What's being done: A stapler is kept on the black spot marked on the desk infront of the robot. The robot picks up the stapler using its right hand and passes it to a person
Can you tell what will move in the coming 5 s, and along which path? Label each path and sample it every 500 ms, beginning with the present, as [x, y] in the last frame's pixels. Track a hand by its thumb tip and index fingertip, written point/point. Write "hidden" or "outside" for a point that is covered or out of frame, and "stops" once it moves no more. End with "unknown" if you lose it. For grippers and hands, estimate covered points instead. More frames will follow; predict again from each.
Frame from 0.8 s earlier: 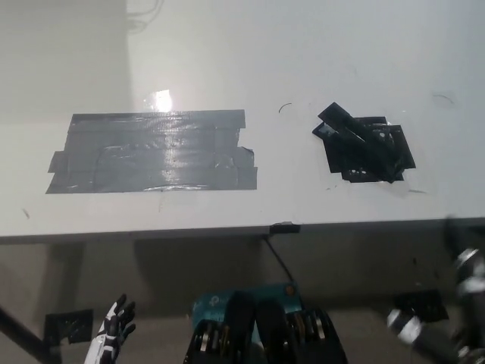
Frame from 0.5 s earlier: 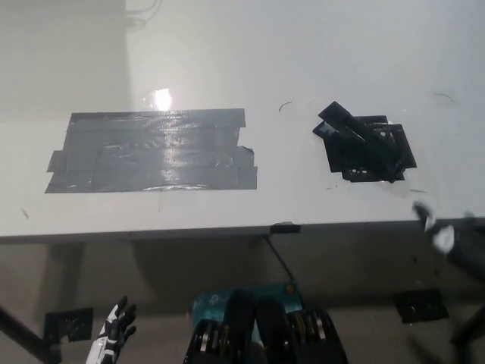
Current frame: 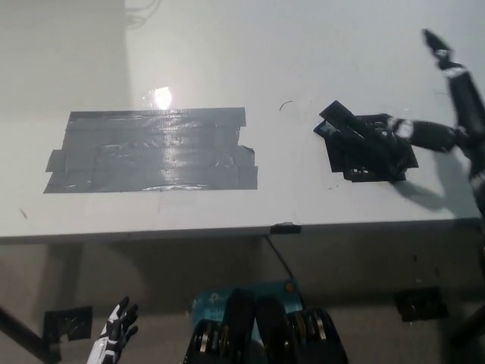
black stapler: [361, 142] [361, 142] [361, 142] [361, 142] [361, 142] [361, 142] [365, 141] [376, 137] [386, 134] [386, 128] [360, 113]
left robot hand: [117, 321]/[127, 296] [118, 319]/[128, 294] [119, 317]/[129, 292] [119, 314]/[129, 289] [120, 313]/[129, 287] [120, 309]/[130, 284] [121, 306]/[130, 280] [121, 304]/[131, 278] stops
right robot hand: [377, 119]/[424, 30] [352, 140]/[378, 64] [338, 153]/[351, 84] [338, 152]/[349, 84] [338, 163]/[346, 99] [345, 156]/[352, 98] [348, 146]/[357, 98] [360, 133]/[372, 92] [369, 111]/[385, 90] [371, 93]/[387, 89] [348, 80]/[362, 77]

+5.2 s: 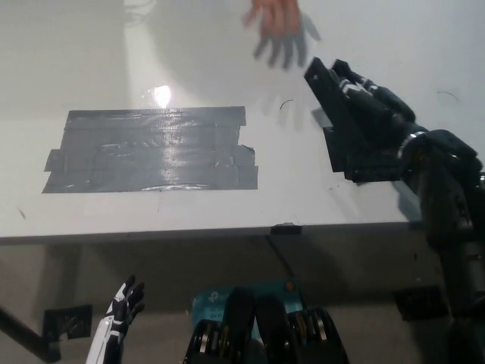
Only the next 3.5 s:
black stapler: [345, 105] [305, 76] [284, 23] [245, 15] [231, 48] hidden hidden hidden
left robot hand: [124, 301]/[133, 275] [124, 299]/[134, 274] [125, 296]/[137, 271] [128, 295]/[145, 273] [130, 291]/[155, 275] [130, 287]/[156, 272] [130, 285]/[155, 268] [133, 273]/[142, 246]
right robot hand: [333, 74]/[346, 71] [305, 48]/[318, 49] [281, 14]/[299, 14] [249, 4]/[261, 0] [233, 63]/[255, 24] [264, 1]/[318, 0] [286, 59]/[327, 0] [329, 246]/[353, 154]
human hand: [307, 0]/[296, 35] [316, 70]/[290, 124] [328, 51]/[301, 101] [312, 19]/[293, 64] [288, 45]/[255, 92] outside outside outside

